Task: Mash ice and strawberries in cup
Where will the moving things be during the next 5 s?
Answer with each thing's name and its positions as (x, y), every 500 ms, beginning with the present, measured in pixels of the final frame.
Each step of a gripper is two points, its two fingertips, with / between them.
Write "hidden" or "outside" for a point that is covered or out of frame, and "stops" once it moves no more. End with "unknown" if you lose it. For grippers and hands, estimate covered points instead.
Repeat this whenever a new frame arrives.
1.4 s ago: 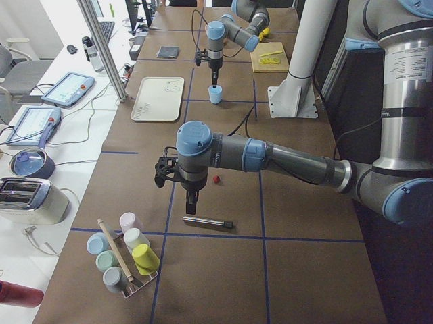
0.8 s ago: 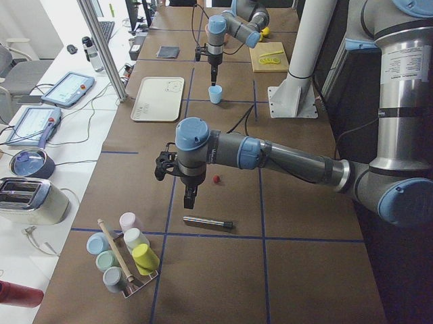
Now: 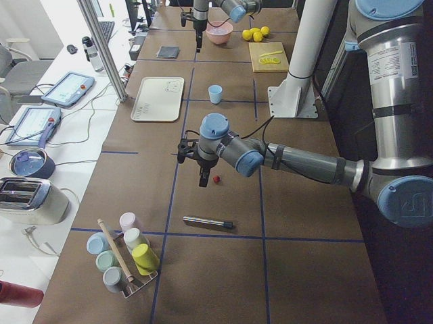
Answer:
red strawberry: (216, 180) (216, 180) (216, 180) (216, 180) (216, 180) (216, 180) (216, 180) (217, 175) (219, 167) (220, 159) (221, 155)
robot's left gripper: (201, 184)/(204, 164) (210, 181)/(211, 164) (211, 182)/(211, 165) (212, 182)/(212, 166) (214, 185)/(214, 169) (214, 186)/(214, 171) (214, 185)/(215, 172) (214, 184)/(215, 174) (214, 183)/(215, 176) (219, 172)/(219, 166) (215, 138)/(215, 133)
robot's right gripper: (198, 53)/(198, 44) (197, 41)/(195, 33) (196, 37)/(195, 28) (197, 35)/(196, 27) (197, 35)/(196, 27) (197, 35)/(196, 28) (197, 35)/(196, 27) (197, 35)/(196, 27) (197, 35)/(196, 27) (196, 33)/(195, 26) (194, 24)/(193, 16)

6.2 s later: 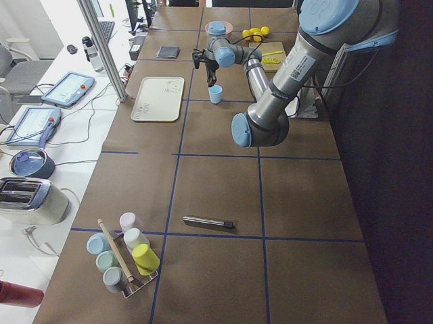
robot's left gripper: (210, 87)/(209, 83) (214, 89)/(213, 85) (215, 89)/(214, 85) (215, 90)/(213, 79) (206, 91)/(205, 79) (197, 104)/(197, 92) (184, 129)/(187, 115) (179, 168)/(185, 152) (185, 205)/(192, 187) (188, 228)/(191, 208) (192, 228)/(195, 209)
robot's right gripper: (197, 6)/outside (197, 5)/outside (197, 6)/outside (197, 6)/outside (200, 3)/outside (211, 3)/outside stops

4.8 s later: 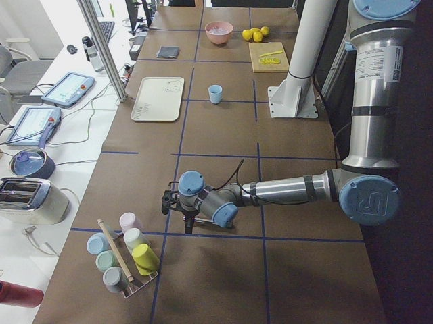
steel muddler with black tip: (208, 222) (208, 222) (208, 222) (208, 222) (208, 222) (207, 219) (204, 212) (192, 174) (182, 140) (179, 111) (188, 90)
robot's left gripper: (190, 229)/(192, 209) (194, 228)/(197, 209) (196, 231)/(199, 212) (197, 232)/(200, 213) (198, 232)/(201, 213) (198, 228)/(200, 217) (196, 218)/(197, 212) (184, 184)/(185, 179) (171, 137)/(174, 132) (164, 101)/(169, 97) (167, 70)/(172, 67)

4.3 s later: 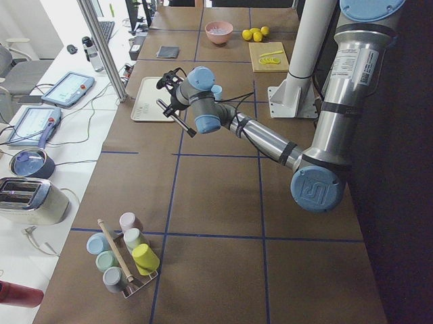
steel muddler with black tip: (176, 118) (185, 96) (194, 75) (201, 64) (207, 65) (210, 68) (212, 72) (213, 75) (212, 77) stops
robot's left gripper: (166, 113)/(170, 109) (163, 77)/(168, 74) (181, 62)/(186, 59) (196, 59)/(200, 56) (202, 59)/(206, 56) (206, 64)/(209, 61) (208, 66)/(211, 64) (207, 68)/(211, 65) (206, 70)/(210, 67) (205, 74)/(209, 71) (205, 75)/(209, 72)

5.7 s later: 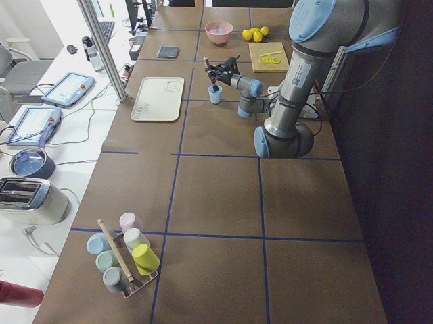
steel muddler with black tip: (211, 76) (204, 75) (197, 75) (190, 93) (184, 116) (189, 135) (194, 155) (200, 180) (204, 199) (205, 208) (206, 211)
robot's left gripper: (205, 70)/(209, 67) (203, 62)/(206, 59) (191, 64)/(194, 60) (181, 91)/(184, 86) (172, 113)/(174, 108) (176, 139)/(176, 133) (187, 163)/(186, 157) (193, 186)/(193, 180) (195, 206)/(196, 200) (196, 212)/(196, 206) (197, 214)/(198, 208)

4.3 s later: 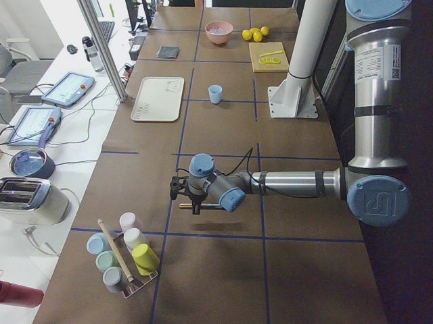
steel muddler with black tip: (204, 207) (206, 210) (208, 213) (209, 216) stops
robot's left gripper: (195, 211)/(196, 205) (197, 213)/(198, 207) (198, 217)/(199, 211) (199, 218)/(200, 213) (200, 221)/(201, 212) (199, 223)/(202, 204) (193, 213)/(200, 195) (190, 219)/(196, 197) (191, 232)/(194, 207) stops

